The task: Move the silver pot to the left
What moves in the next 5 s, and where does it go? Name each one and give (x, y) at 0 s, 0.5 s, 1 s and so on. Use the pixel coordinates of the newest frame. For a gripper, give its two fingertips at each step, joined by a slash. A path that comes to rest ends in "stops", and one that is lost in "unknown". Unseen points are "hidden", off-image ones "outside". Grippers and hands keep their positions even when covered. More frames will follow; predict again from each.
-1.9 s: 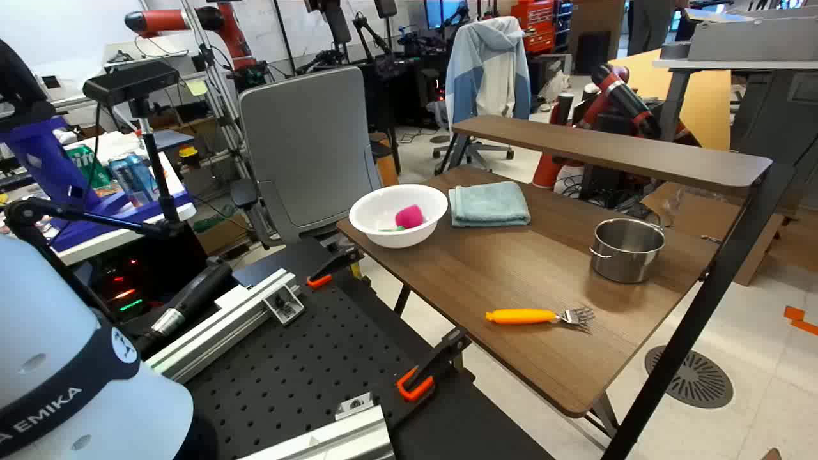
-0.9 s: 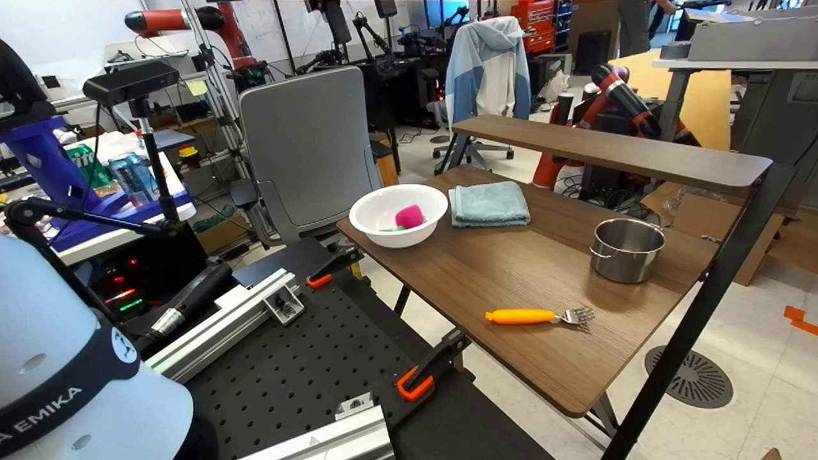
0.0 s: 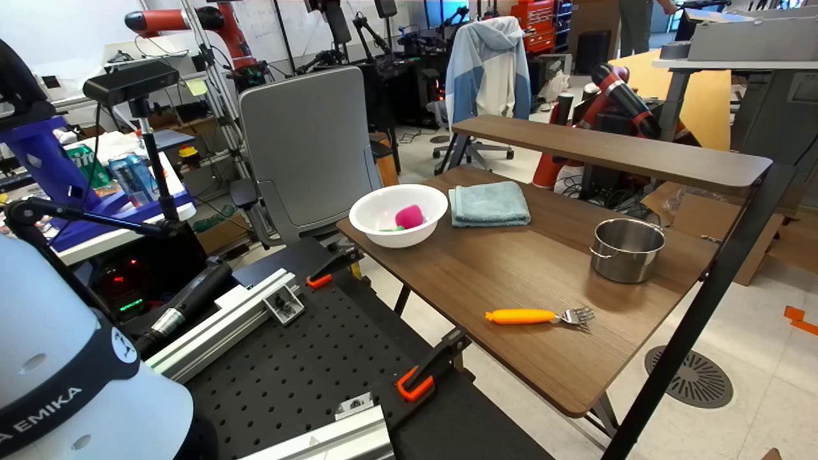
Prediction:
gripper: (390, 14)/(348, 40) (390, 14)/(348, 40) (390, 14)/(348, 40) (390, 14)/(348, 40) (390, 14)/(348, 40) (421, 30)/(375, 56) (547, 98)/(475, 111) (677, 167)/(576, 172) (730, 199)/(634, 208) (731, 199)/(643, 212) (725, 210)/(638, 222)

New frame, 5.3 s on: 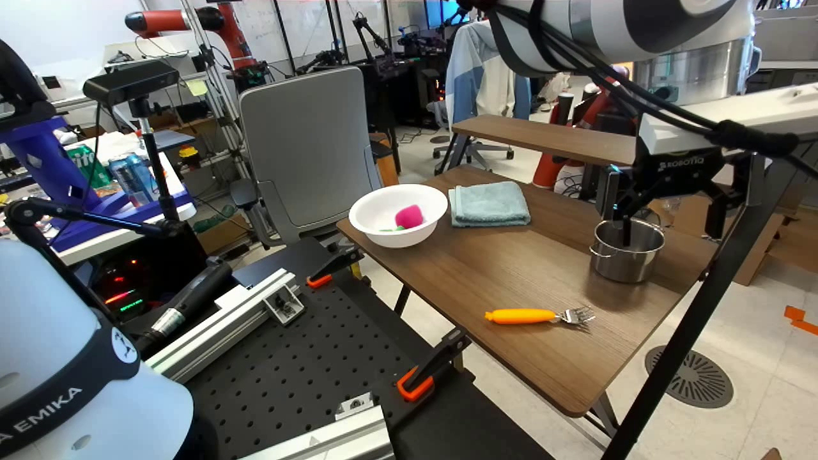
silver pot: (626, 250) (626, 250) (626, 250) (626, 250) (626, 250) (619, 245) (605, 234) (588, 221) (570, 212) (551, 206) (534, 202)
gripper: (711, 236)/(629, 244) (711, 264)/(637, 271) (683, 266)/(624, 280) (691, 277)/(638, 296) (692, 270)/(642, 290) (666, 247)/(622, 267) (642, 240)/(603, 261) (618, 220)/(584, 241) (600, 213)/(569, 234) (577, 207)/(550, 226) (558, 201)/(534, 219)

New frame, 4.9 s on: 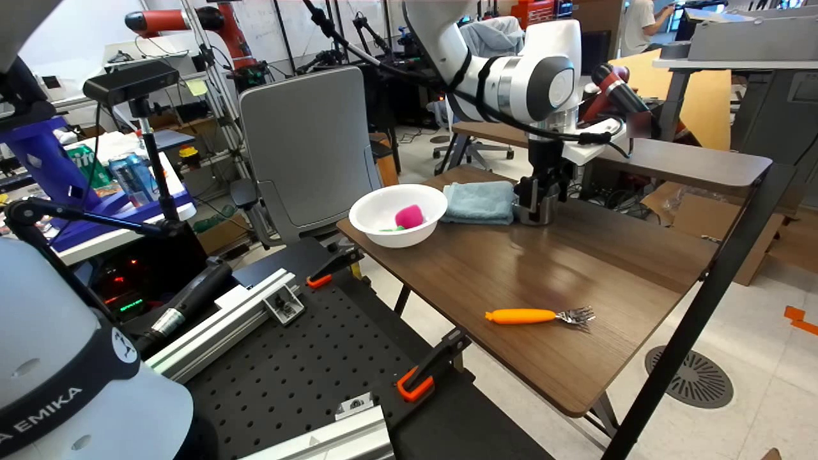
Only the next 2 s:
silver pot: (536, 202) (523, 199) stops

